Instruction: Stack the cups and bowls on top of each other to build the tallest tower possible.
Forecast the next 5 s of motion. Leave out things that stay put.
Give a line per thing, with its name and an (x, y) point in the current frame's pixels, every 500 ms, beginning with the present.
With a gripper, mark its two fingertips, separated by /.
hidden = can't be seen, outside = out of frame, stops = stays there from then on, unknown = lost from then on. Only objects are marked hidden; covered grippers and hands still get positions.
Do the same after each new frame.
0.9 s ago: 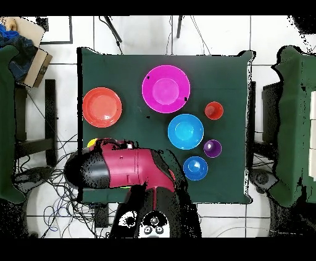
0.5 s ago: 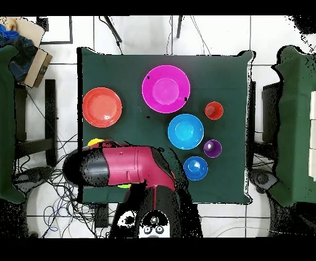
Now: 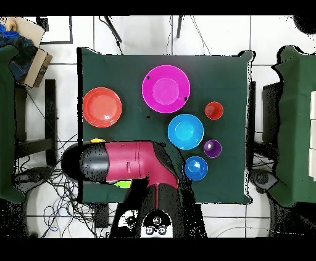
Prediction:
gripper: (120, 155)/(131, 156) (121, 154)/(133, 156) (123, 155)/(134, 156) (124, 155)/(136, 156) (126, 149)/(137, 150) (127, 146)/(138, 147) (130, 147)/(141, 148) (134, 148)/(144, 149) (135, 150)/(145, 151) (135, 149)/(145, 151) (135, 145)/(146, 146)

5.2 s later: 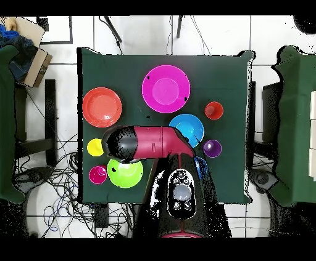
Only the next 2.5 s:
gripper: (136, 140)/(146, 141) (136, 136)/(147, 137) (137, 133)/(147, 134) (137, 128)/(147, 129) (137, 126)/(147, 128) (136, 123)/(147, 124)

